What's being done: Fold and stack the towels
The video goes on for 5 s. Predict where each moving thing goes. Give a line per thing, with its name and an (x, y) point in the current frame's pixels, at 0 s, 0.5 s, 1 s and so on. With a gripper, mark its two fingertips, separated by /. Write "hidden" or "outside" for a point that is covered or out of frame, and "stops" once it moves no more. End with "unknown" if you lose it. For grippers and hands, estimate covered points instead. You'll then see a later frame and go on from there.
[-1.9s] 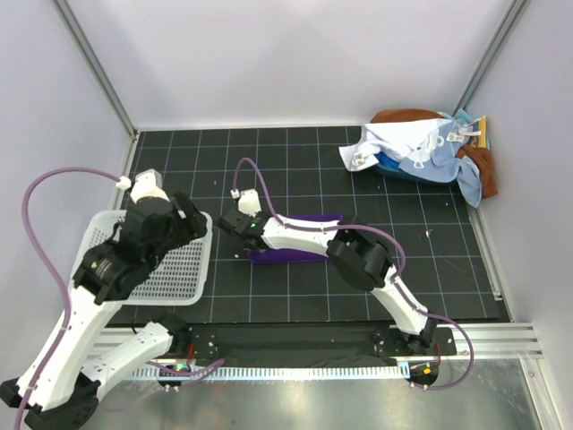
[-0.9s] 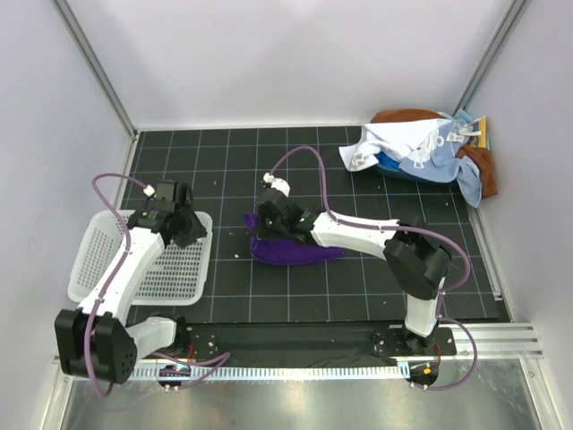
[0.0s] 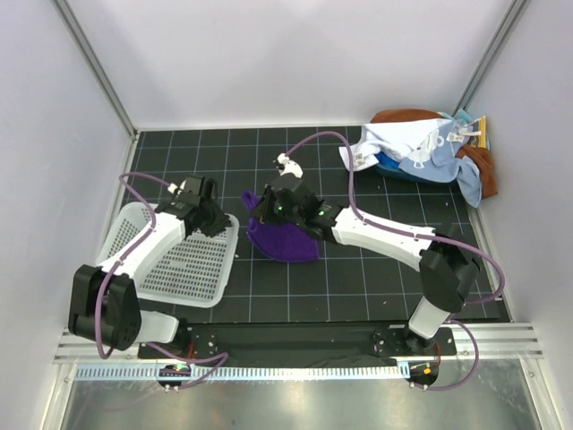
purple towel: (281, 233) (280, 232) (278, 228) (239, 207) (231, 223) (222, 230) (215, 234) (209, 236) (200, 242) (192, 244) (188, 245)
white perforated basket: (167, 254) (177, 244) stops
robot's left gripper: (225, 228)/(229, 225) (231, 211)/(235, 207) (222, 199)/(230, 192) (193, 175)/(202, 167) (174, 167)/(184, 158) (170, 171)/(181, 163) (169, 173)/(180, 165) (172, 177)/(182, 169) (174, 179)/(184, 171) (175, 178)/(185, 170) (176, 179)/(189, 170)
robot's right gripper: (252, 213)/(252, 213) (252, 212)/(253, 212) (253, 206)/(253, 206) (229, 184)/(229, 184) (206, 196)/(206, 196) (184, 211)/(184, 211) (175, 221)/(176, 221) (167, 227)/(167, 227) (163, 236)/(163, 236) (153, 230)/(153, 230) (143, 231)/(160, 232)

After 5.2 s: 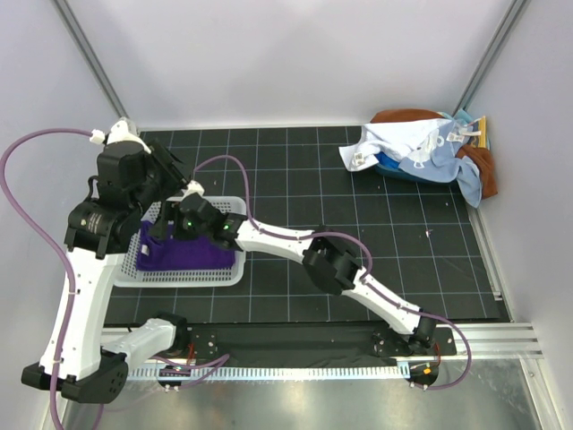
white towel: (391, 142) (391, 142) (391, 142) (391, 142) (391, 142) (392, 142) (388, 139) (380, 133) (349, 177) (327, 244) (326, 266)
robot's left gripper: (176, 176)/(189, 167) (178, 153)/(191, 144) (249, 183)/(262, 179) (276, 215)/(290, 214) (277, 213)/(290, 213) (278, 213)/(292, 213) (277, 211)/(291, 211) (267, 204)/(281, 203) (234, 184)/(249, 180) (253, 203)/(267, 199) (290, 212)/(303, 212)
robot's right gripper: (146, 233)/(166, 232) (156, 205)/(178, 201) (301, 137)/(325, 144) (361, 126)/(380, 134) (360, 141)/(377, 149) (369, 146)/(373, 148) (377, 132)/(380, 134) (378, 99)/(382, 101) (322, 156)/(325, 156) (301, 291)/(305, 290) (332, 261)/(359, 264)

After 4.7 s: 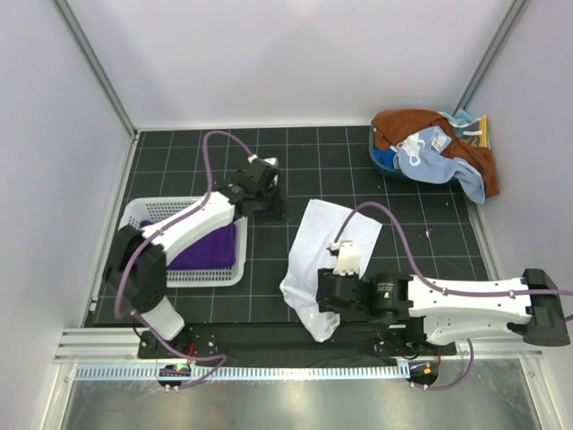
white towel: (327, 263) (325, 268) (325, 268) (328, 267) (327, 264) (327, 257) (337, 240) (345, 229) (337, 220) (343, 215) (318, 213)
robot's left gripper: (276, 219)/(290, 217) (301, 201)/(314, 202) (305, 203)/(318, 206) (303, 201)/(315, 203) (308, 200)/(308, 200) (299, 191)/(299, 191) (300, 182)/(300, 182) (297, 189)/(297, 189) (283, 177)/(283, 177) (284, 178)/(284, 178) (268, 148)/(268, 148)
robot's right gripper: (315, 299)/(333, 296) (360, 231)/(383, 240) (368, 226)/(387, 234) (365, 216)/(379, 222) (366, 209)/(367, 209) (363, 188)/(364, 188) (374, 164)/(375, 164) (390, 166)/(391, 166) (397, 159)/(398, 159) (407, 155)/(407, 155) (378, 148)/(378, 148)

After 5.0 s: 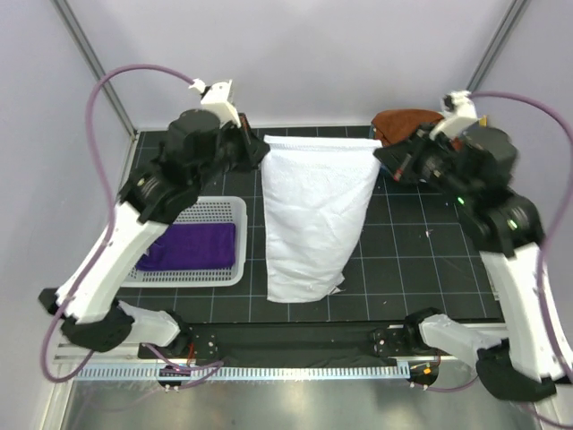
white towel: (315, 213) (300, 201) (305, 195) (331, 188) (335, 222) (303, 221) (301, 201) (300, 210) (299, 219) (298, 228) (300, 229)
robot's left gripper: (267, 145)/(267, 145) (267, 134)/(267, 134) (272, 148)/(272, 148) (279, 158)/(279, 158) (273, 163)/(273, 163) (268, 140)/(268, 140) (272, 139)/(272, 139) (270, 163)/(270, 163) (265, 171)/(265, 171) (265, 193)/(265, 193) (273, 210)/(273, 210)
robot's right gripper: (372, 146)/(373, 146) (339, 142)/(340, 142) (346, 132)/(347, 132) (386, 133)/(387, 133) (393, 153)/(393, 152) (343, 149)/(344, 150) (341, 129)/(342, 129) (342, 154)/(342, 154) (338, 174)/(339, 174) (331, 205)/(331, 205) (329, 233)/(329, 233)

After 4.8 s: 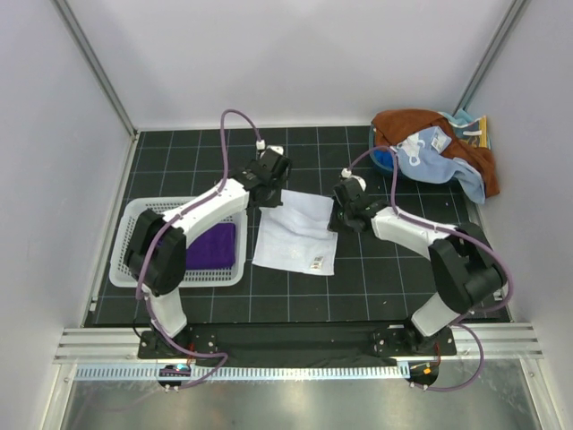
white towel: (297, 231) (307, 224) (314, 220) (312, 224) stops
robot's left gripper: (272, 202)/(272, 202) (276, 211)/(276, 211) (281, 203)/(281, 203) (281, 201)/(281, 201) (277, 199)/(277, 199) (278, 203)/(278, 203) (278, 208)/(278, 208) (277, 221)/(277, 221) (277, 214)/(277, 214) (277, 217)/(277, 217) (275, 231)/(280, 231)
robot's right gripper: (329, 227)/(329, 227) (330, 221)/(331, 222) (342, 210)/(342, 210) (342, 220)/(343, 220) (346, 198)/(347, 198) (349, 195)/(350, 195) (349, 215)/(350, 215) (348, 221)/(349, 222) (349, 218)/(350, 218) (350, 220)/(351, 221) (347, 234)/(352, 235)

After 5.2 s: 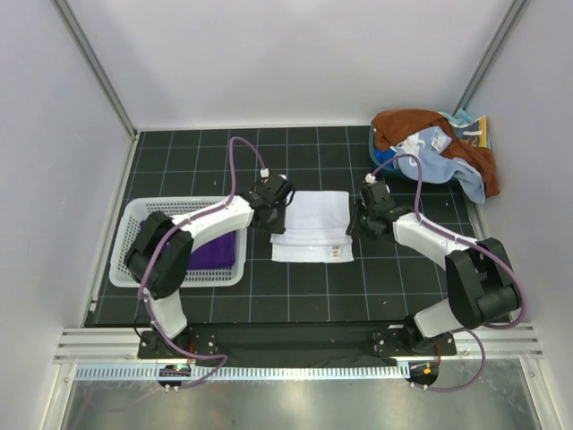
robot's left gripper: (273, 230)/(280, 231) (281, 208)/(287, 209) (276, 229)/(282, 229) (279, 234)/(285, 234) (279, 247)/(285, 248) (276, 255)/(282, 256) (282, 233)/(290, 234) (273, 192)/(281, 192) stops
robot's right gripper: (346, 232)/(354, 234) (343, 219)/(352, 220) (344, 228)/(352, 230) (345, 228)/(353, 230) (348, 235)/(356, 236) (349, 226)/(358, 228) (345, 213)/(354, 215) (339, 194)/(347, 196) (341, 193)/(349, 194) (339, 192)/(348, 193) (341, 192)/(345, 193)

